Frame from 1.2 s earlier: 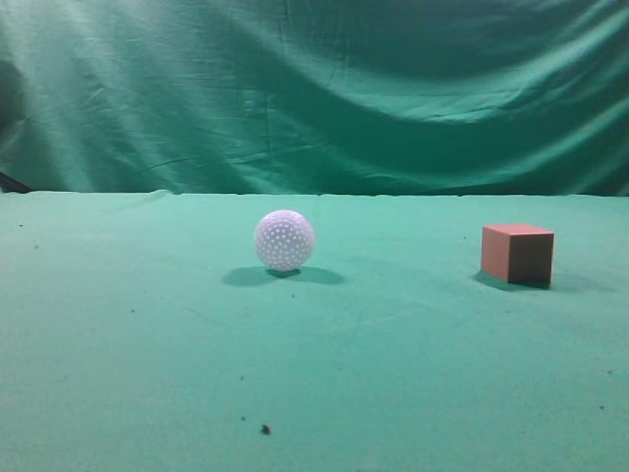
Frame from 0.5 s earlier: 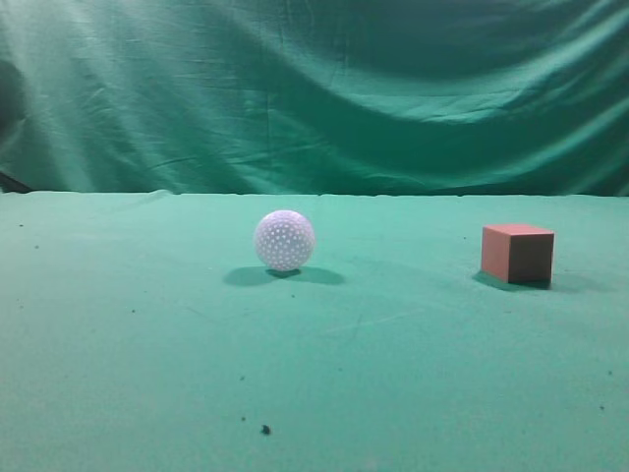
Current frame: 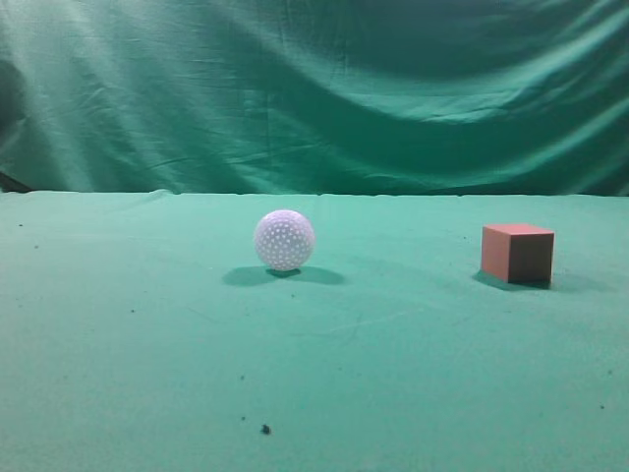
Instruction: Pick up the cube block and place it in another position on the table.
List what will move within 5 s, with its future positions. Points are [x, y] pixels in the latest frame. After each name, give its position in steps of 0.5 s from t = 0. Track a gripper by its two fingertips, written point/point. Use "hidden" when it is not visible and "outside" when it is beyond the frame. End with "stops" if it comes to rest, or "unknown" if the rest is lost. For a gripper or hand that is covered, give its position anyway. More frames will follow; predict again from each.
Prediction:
red cube block: [517, 253] [517, 253] [517, 253] [517, 253] [517, 253] [517, 253] [486, 196] [494, 195] [500, 203] [504, 217] [504, 217]
black robot gripper: outside outside outside [574, 89]/[598, 94] [545, 146]/[587, 143] [493, 247]/[569, 229] [477, 208]/[524, 202] [483, 206]/[525, 202] [495, 149]/[528, 148] [511, 63]/[533, 63] outside

